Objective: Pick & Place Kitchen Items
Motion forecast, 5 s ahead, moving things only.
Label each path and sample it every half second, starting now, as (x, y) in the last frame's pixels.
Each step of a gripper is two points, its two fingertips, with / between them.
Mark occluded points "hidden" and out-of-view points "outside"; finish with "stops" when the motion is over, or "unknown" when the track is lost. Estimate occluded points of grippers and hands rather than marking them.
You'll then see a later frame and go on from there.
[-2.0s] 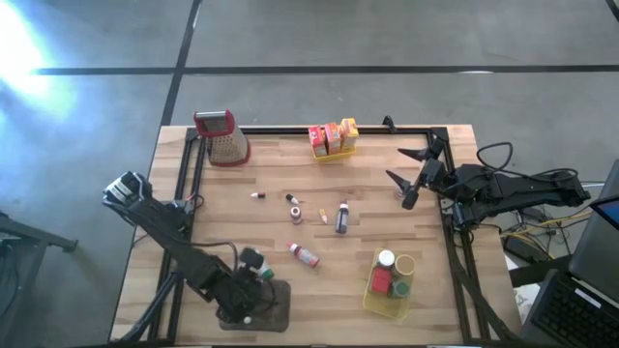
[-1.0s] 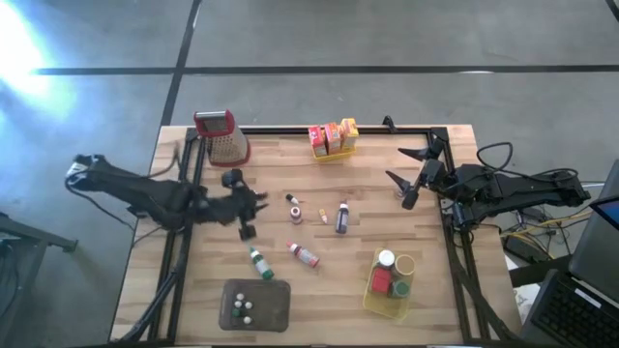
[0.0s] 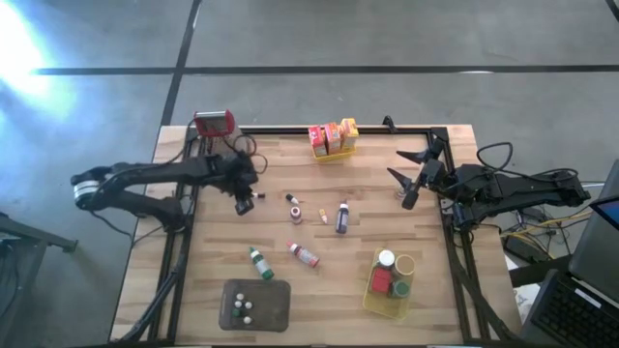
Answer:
small dark red bottle with white cap: (258, 195) (258, 195) (258, 195) (262, 198) (275, 205) (292, 213) (310, 218) (330, 210) (340, 207) stops
robot's left gripper: (251, 192)/(253, 196) (255, 193)/(256, 197) (255, 195)/(255, 199) (258, 196)/(258, 199) (273, 207)/(273, 210) (289, 216)/(289, 219) (306, 215)/(306, 219) (326, 207)/(326, 211) (337, 205)/(336, 209) (340, 202)/(340, 205) (340, 201)/(340, 205)
robot's right gripper: (388, 167)/(396, 153) (388, 167)/(396, 153) (387, 169)/(397, 151) (387, 170)/(398, 150) (386, 171)/(398, 149) (372, 206)/(371, 185) (348, 217)/(346, 199) (345, 214)/(343, 198) stops

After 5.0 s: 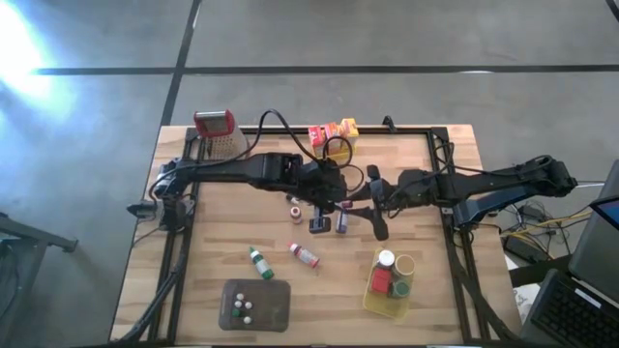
robot's left gripper: (340, 201)/(340, 205) (340, 202)/(340, 205) (340, 201)/(340, 207) (315, 198)/(316, 213) (316, 212)/(318, 227) (317, 196)/(320, 210) (333, 206)/(335, 222) (346, 205)/(348, 222) (347, 204)/(350, 221) (348, 205)/(350, 218) (349, 209)/(350, 216)
robot's right gripper: (344, 211)/(344, 202) (344, 209)/(344, 203) (344, 208)/(344, 203) (346, 210)/(346, 205) (346, 220)/(345, 215) (349, 214)/(349, 208) stops

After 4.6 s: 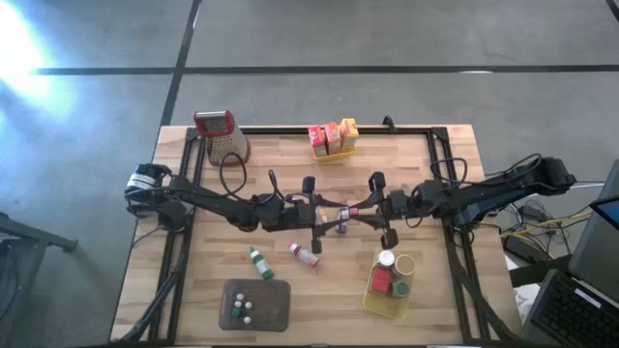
small dark red bottle with white cap: (349, 213) (350, 213) (350, 214) (344, 217) (301, 224) hidden hidden hidden hidden hidden hidden
robot's left gripper: (348, 206)/(350, 217) (349, 210)/(350, 216) (349, 212)/(350, 217) (344, 214)/(344, 219) (301, 220)/(301, 226) (277, 254)/(276, 259) (268, 283)/(266, 288) (263, 299)/(261, 304) (260, 308)/(257, 312) stops
robot's right gripper: (350, 215)/(349, 209) (350, 215)/(349, 209) (350, 216)/(349, 208) (364, 219)/(360, 202) (396, 210)/(390, 189) (400, 211)/(393, 185) (394, 214)/(387, 188) (388, 215)/(383, 192) (386, 214)/(381, 195) (383, 214)/(379, 198) (380, 216)/(376, 199)

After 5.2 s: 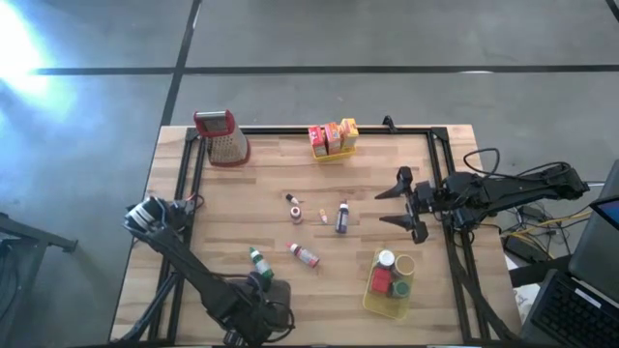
robot's left gripper: (258, 311)/(256, 316) (257, 313)/(255, 317) (256, 312)/(255, 317) (255, 313)/(254, 318) (256, 312)/(253, 320) (261, 300)/(258, 310) (287, 261)/(287, 271) (265, 231)/(265, 239) (249, 201)/(251, 208) stops

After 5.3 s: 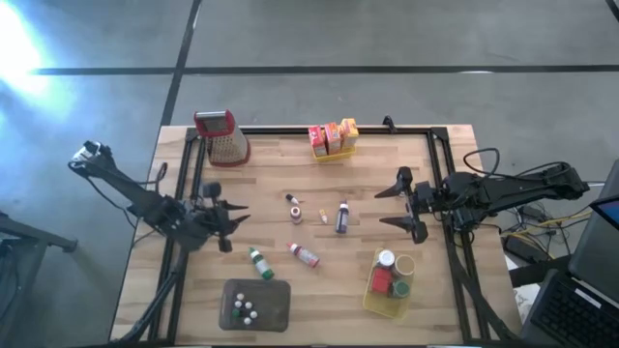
robot's left gripper: (249, 208)/(250, 214) (246, 211)/(247, 216) (245, 211)/(247, 217) (245, 211)/(247, 217) (245, 211)/(247, 217) (249, 212)/(251, 218) (259, 210)/(261, 216) (262, 214)/(263, 221) (270, 203)/(272, 213) (280, 196)/(282, 209) (280, 201)/(283, 214)

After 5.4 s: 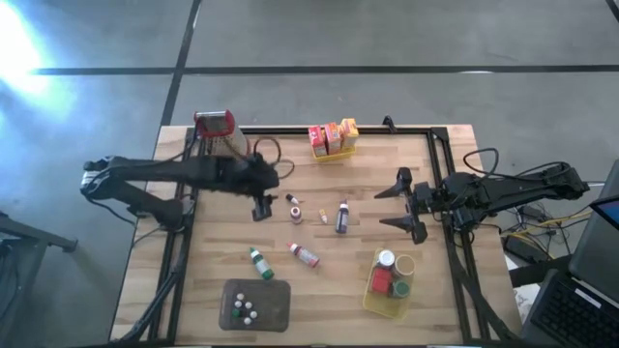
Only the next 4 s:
small black bottle with white cap: (293, 199) (293, 199) (293, 199) (293, 199) (293, 199) (293, 199) (292, 199) hidden (318, 168)
robot's left gripper: (275, 185)/(278, 197) (268, 176)/(267, 187) (283, 183)/(279, 193) (293, 187)/(288, 197) (300, 194)/(294, 203) (300, 197)/(295, 206) (295, 200)/(293, 204) (298, 191)/(297, 194) (324, 166)/(324, 170)

